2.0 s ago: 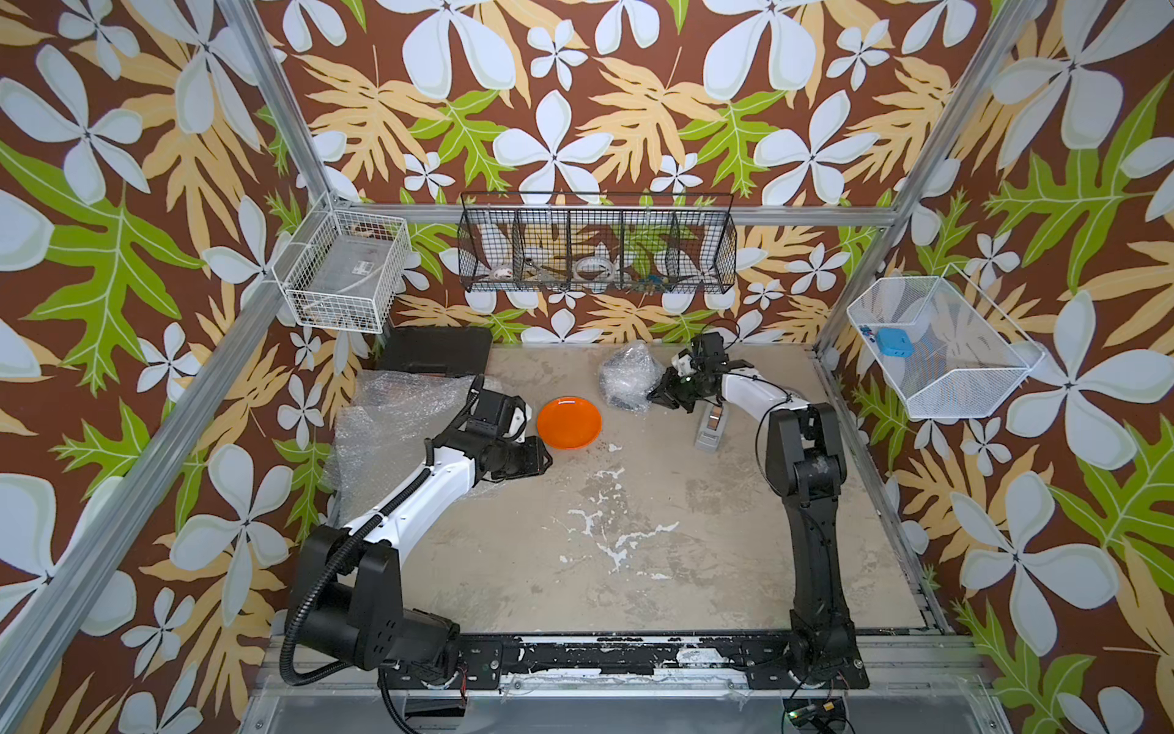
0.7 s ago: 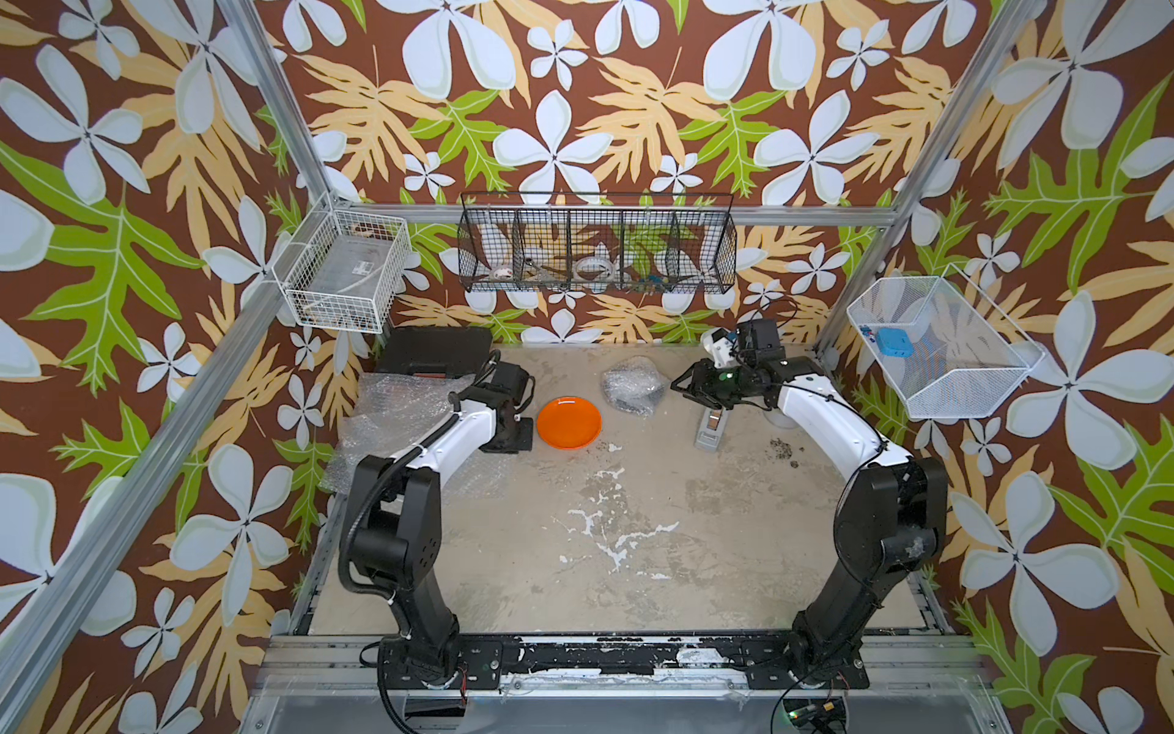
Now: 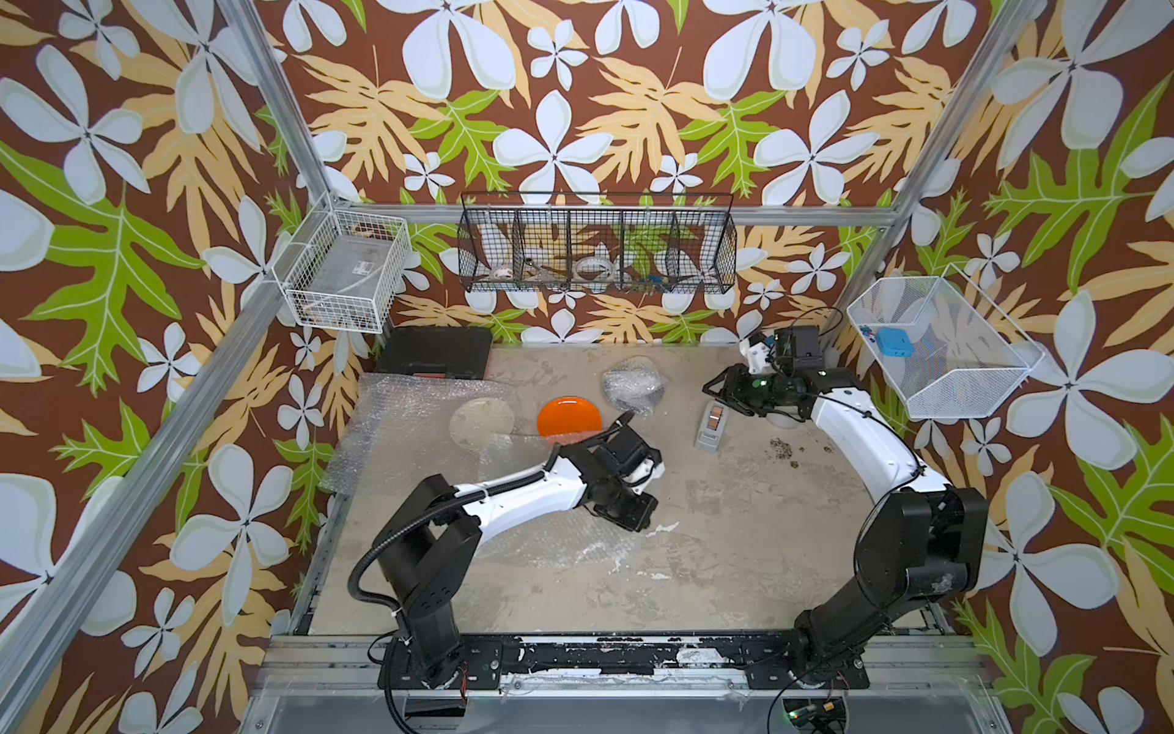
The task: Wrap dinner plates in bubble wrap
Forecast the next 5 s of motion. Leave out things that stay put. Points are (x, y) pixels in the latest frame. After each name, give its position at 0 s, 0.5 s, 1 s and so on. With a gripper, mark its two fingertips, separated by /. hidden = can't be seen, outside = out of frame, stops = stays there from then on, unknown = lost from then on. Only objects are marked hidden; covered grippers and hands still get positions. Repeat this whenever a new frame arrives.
orange plate: (569, 422) (569, 422) (569, 422) (573, 422) (580, 422) (587, 422) (610, 455) (641, 520) (638, 526) (631, 512) (629, 507)
clear bubble wrap sheet: (556, 499) (625, 526) (644, 532) (644, 532) (645, 533) (645, 534) (646, 536) (646, 539) (641, 529) (636, 517) (635, 514)
robot's left gripper: (649, 525)/(649, 525) (725, 543)/(738, 551) (599, 494)/(608, 495) (564, 526)/(573, 526) (565, 518)/(578, 518) (567, 507)/(580, 506) (570, 503)/(582, 502) (564, 506)/(576, 505) (564, 495)/(576, 495) (558, 454)/(569, 453) (564, 486)/(575, 485)
robot's right gripper: (703, 389)/(715, 396) (701, 410)/(712, 417) (656, 427)/(667, 433) (605, 419)/(617, 424) (590, 427)/(602, 432) (600, 417)/(601, 418) (661, 460)/(661, 460) (675, 527)/(676, 527) (670, 532)/(670, 533) (660, 494)/(660, 494) (661, 495)/(675, 499)

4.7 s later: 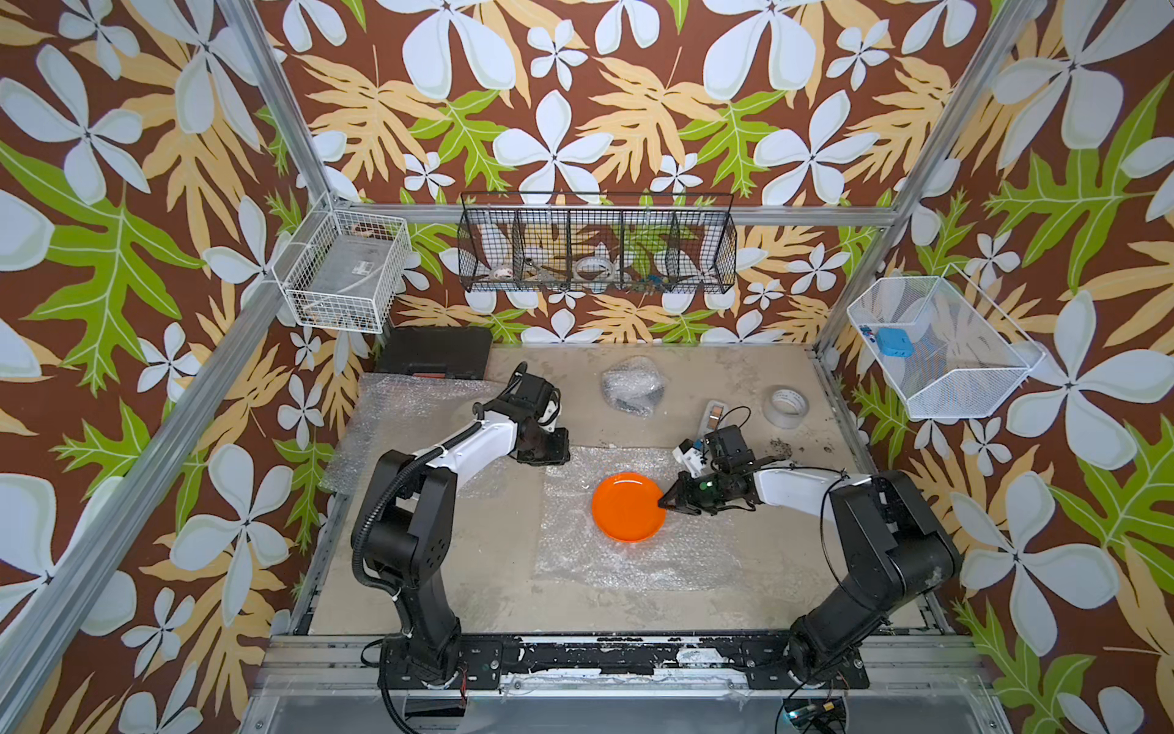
clear bubble wrap sheet: (635, 514) (635, 514) (635, 515) (635, 516) (635, 516) (635, 508) (638, 495) (639, 490) stops
robot's left gripper: (559, 459)/(570, 458) (568, 509)/(578, 508) (565, 541)/(576, 538) (564, 549)/(573, 545) (555, 548)/(564, 545) (554, 512)/(565, 509) (584, 498)/(592, 497) (630, 525)/(637, 526) (636, 515)/(643, 517) stops
robot's right gripper: (659, 505)/(660, 505) (648, 499)/(662, 494) (649, 591)/(650, 568) (656, 605)/(655, 583) (651, 587)/(651, 586) (652, 566)/(652, 565) (650, 526)/(650, 525) (648, 511)/(649, 511) (649, 508)/(650, 508) (667, 480)/(679, 480) (659, 505)/(666, 506)

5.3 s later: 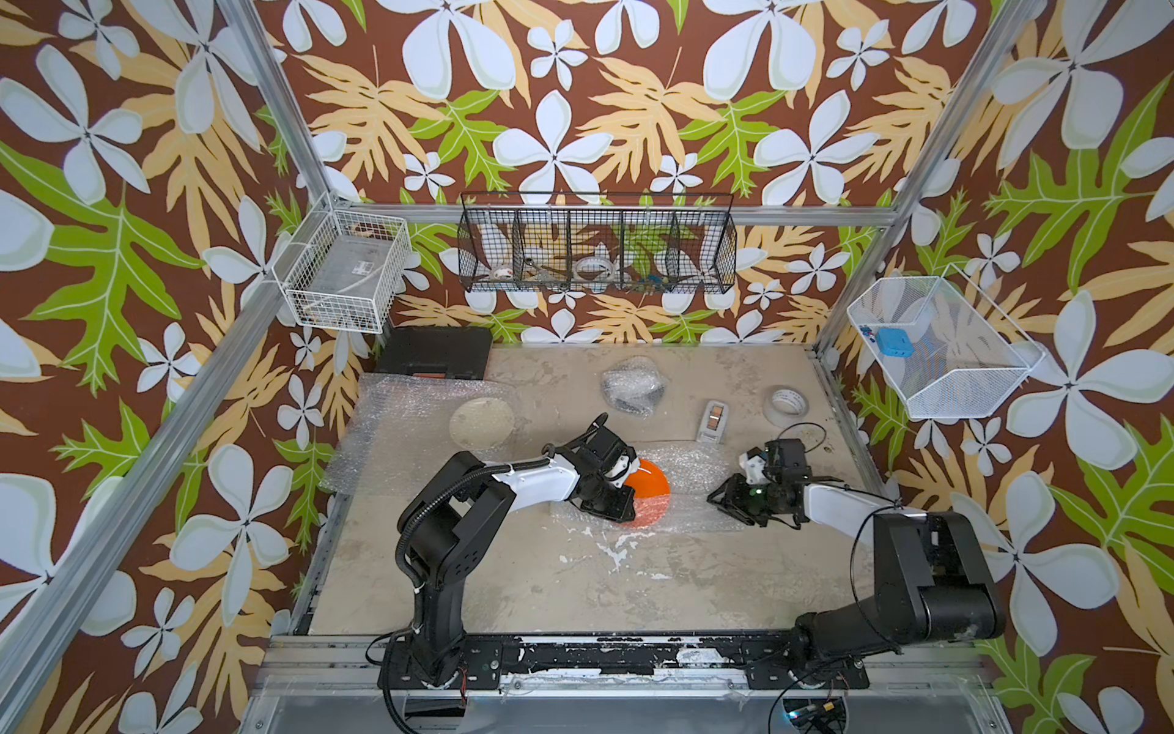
robot's right gripper: (711, 502)/(722, 510) (741, 513)/(758, 529) (721, 510)/(746, 540) (724, 501)/(736, 517) (721, 495)/(722, 496) (732, 496)/(751, 512) (747, 484)/(771, 501) (718, 524)/(741, 547) (730, 508)/(732, 511) (682, 488)/(682, 489) (629, 482)/(630, 483)

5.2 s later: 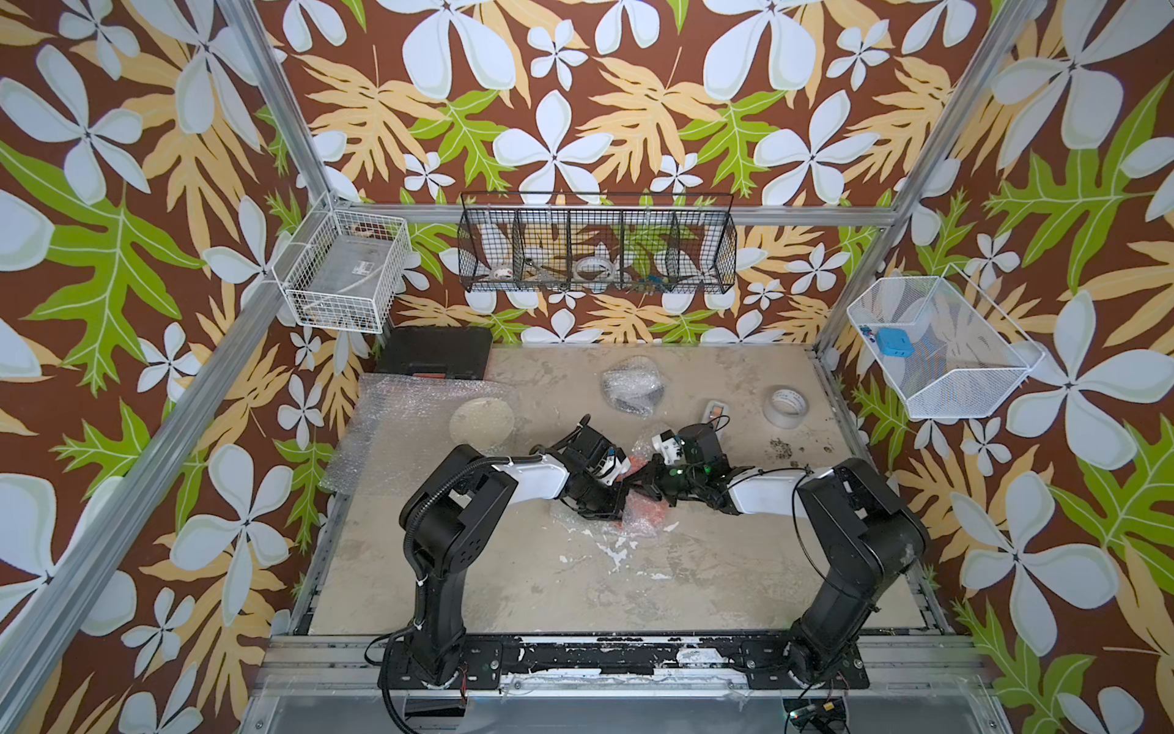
robot's left gripper: (632, 519)/(632, 519) (617, 502)/(617, 502) (614, 507)/(614, 507) (625, 482)/(625, 482) (625, 497)/(625, 497) (627, 493)/(627, 493) (632, 494)/(633, 494) (625, 518)/(625, 518) stops
robot's right gripper: (623, 483)/(623, 483) (629, 493)/(630, 493) (615, 505)/(615, 505) (614, 509)/(614, 509) (616, 499)/(622, 504) (635, 520)/(636, 520) (629, 520)/(630, 520) (642, 485)/(647, 489) (669, 448)/(682, 461) (665, 442)/(668, 445) (685, 456)/(685, 456)

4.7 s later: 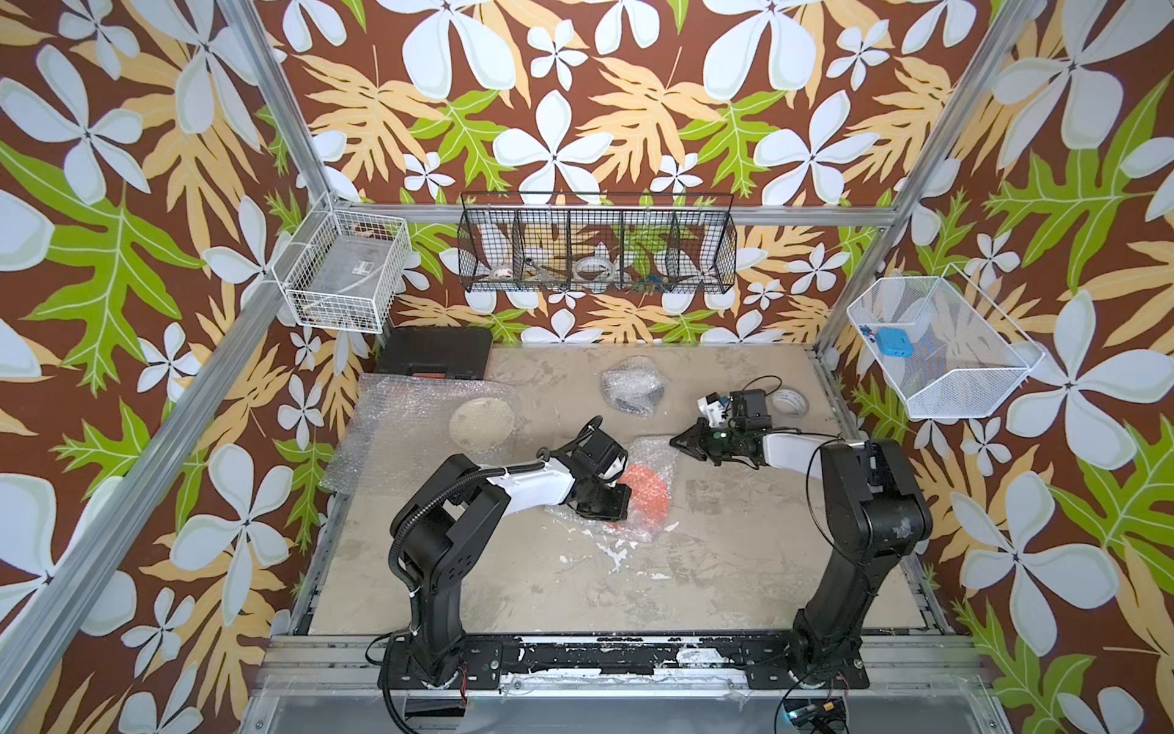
orange plate: (633, 497) (633, 503) (631, 512) (627, 523) stops
clear bubble wrap sheet: (618, 490) (620, 494) (620, 500) (621, 506) (624, 508) (625, 508) (626, 507) (622, 504) (618, 510) (616, 517) (617, 520)
robot's right gripper: (671, 442)/(671, 443) (687, 469)/(688, 470) (632, 507)/(633, 508) (623, 531)/(623, 532) (623, 532)/(624, 532) (653, 465)/(662, 470) (660, 447)/(671, 454) (671, 454)/(672, 455) (625, 510)/(626, 511) (612, 539)/(612, 539) (610, 541)/(611, 541)

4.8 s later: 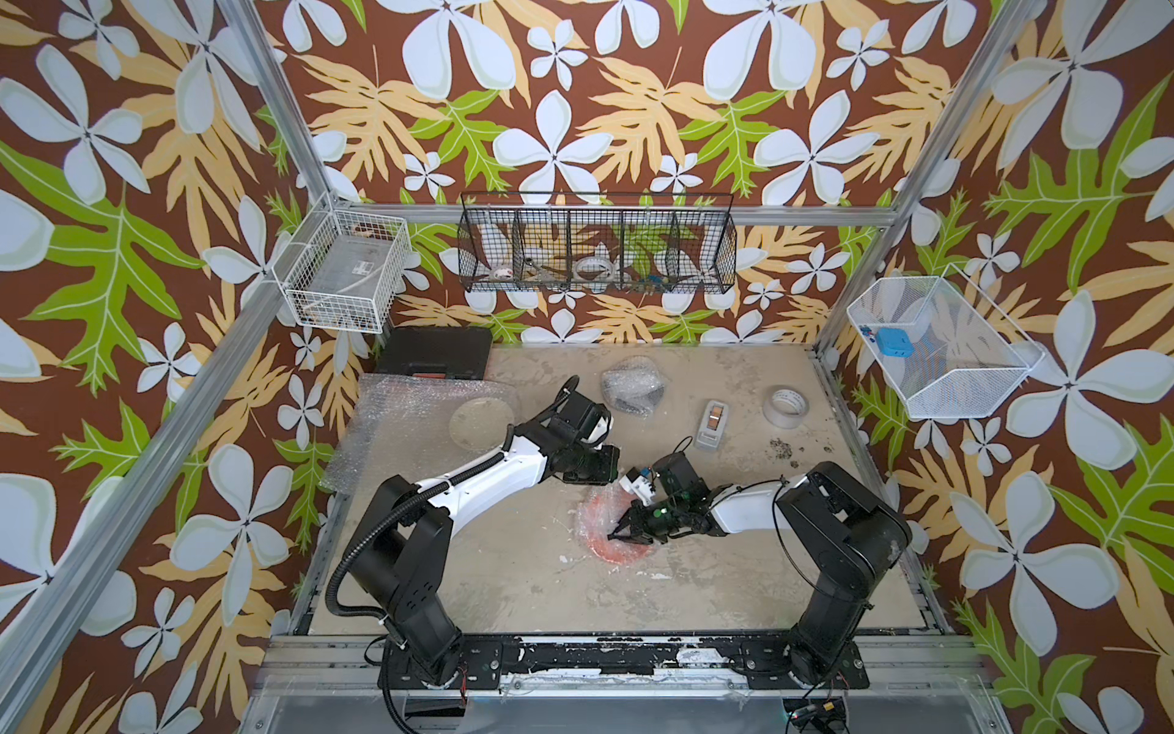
robot's left gripper: (618, 476)/(618, 476) (614, 531)/(614, 531) (619, 535)/(620, 535) (612, 500)/(614, 500) (581, 451)/(601, 450) (590, 465)/(590, 465) (613, 503)/(614, 503) (617, 539)/(617, 538) (612, 540)/(612, 540) (601, 538)/(602, 538) (600, 507)/(607, 505)
robot's right gripper: (611, 541)/(611, 541) (612, 542)/(613, 542) (620, 520)/(623, 521) (619, 542)/(619, 543) (620, 541)/(620, 542) (620, 542)/(620, 542) (614, 534)/(614, 534) (618, 533)/(618, 533) (614, 502)/(614, 502) (620, 545)/(621, 546) (621, 539)/(622, 539)

